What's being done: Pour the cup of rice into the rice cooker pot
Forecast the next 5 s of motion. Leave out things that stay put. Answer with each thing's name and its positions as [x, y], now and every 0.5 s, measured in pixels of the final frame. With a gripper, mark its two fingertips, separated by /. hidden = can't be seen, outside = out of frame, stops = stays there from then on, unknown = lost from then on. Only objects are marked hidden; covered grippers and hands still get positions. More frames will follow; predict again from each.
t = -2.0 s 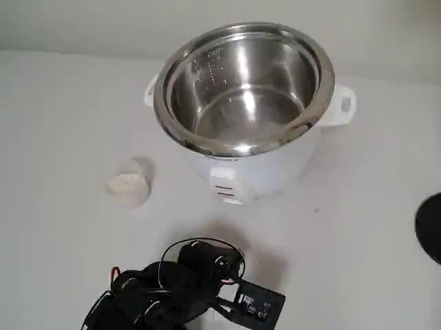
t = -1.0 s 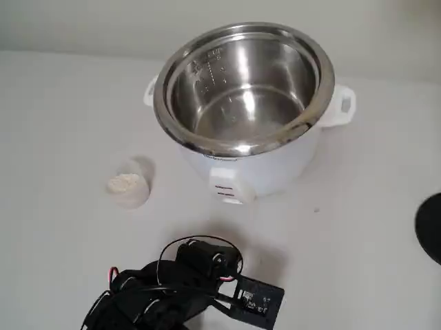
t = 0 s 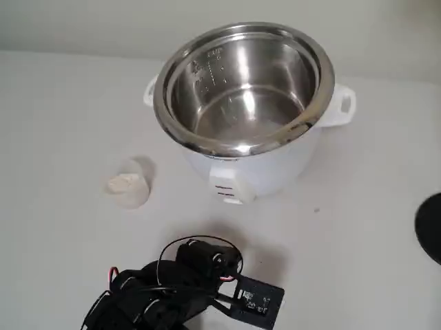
translucent plastic cup: [127, 184] [127, 184] [127, 184] [127, 184] [127, 184] [127, 184] [127, 184] [131, 178] [136, 171] [129, 160] [113, 146]
white rice: [127, 189] [127, 189] [127, 189] [127, 189] [127, 189] [127, 189] [127, 189] hidden hidden hidden [110, 150]
black robot gripper: [237, 254]/[234, 250] [237, 254]/[234, 250] [236, 254]/[234, 250] [204, 243]/[197, 241] [141, 218]/[130, 219] [146, 189]/[89, 217] [158, 175]/[96, 206] [161, 168]/[107, 193] [161, 161]/[117, 181] [151, 149]/[110, 167] [134, 133]/[93, 151]

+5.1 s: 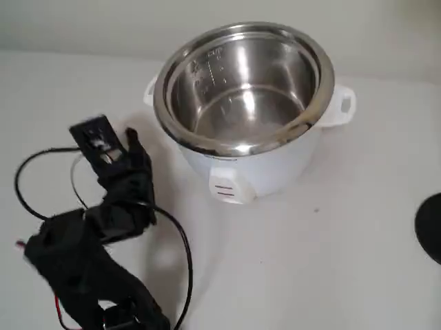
translucent plastic cup: [110, 143] [89, 103] [114, 44] [175, 18] [218, 22] [231, 21] [240, 29] [169, 80] [99, 131] [110, 168] [122, 174]
white rice: [110, 150] [90, 110] [116, 53] [182, 27] [232, 52] [260, 107] [256, 115] stops
black robot gripper: [130, 130]/[90, 148] [117, 96]/[64, 113] [141, 50]/[80, 40] [186, 40]/[147, 0] [211, 50]/[202, 0] [225, 52]/[238, 0] [233, 55]/[249, 2] [178, 93]/[160, 68] [122, 132]/[71, 134] [132, 164]/[85, 176] [141, 169]/[98, 185]

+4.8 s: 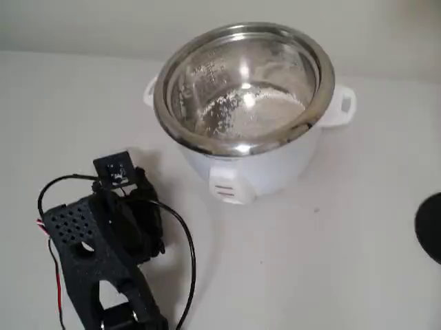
translucent plastic cup: [121, 175] [124, 173] [132, 168] [139, 164] [139, 164] hidden [139, 164] stops
black robot gripper: [139, 170]/[98, 185] [143, 167]/[99, 184] [153, 162]/[102, 190] [158, 154]/[95, 192] [143, 136]/[55, 175] [147, 134]/[36, 144] [185, 168]/[85, 131] [188, 221]/[165, 172] [200, 244]/[196, 230] [206, 249]/[204, 244] [207, 250]/[205, 245]

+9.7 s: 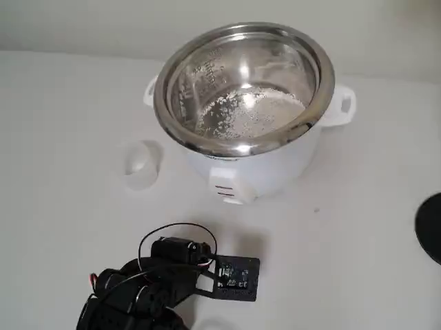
black robot gripper: [207, 250]/[205, 245] [207, 250]/[205, 245] [207, 250]/[205, 245] [207, 250]/[205, 245] [211, 241]/[208, 237] [212, 230]/[209, 225] [212, 225]/[208, 221] stops

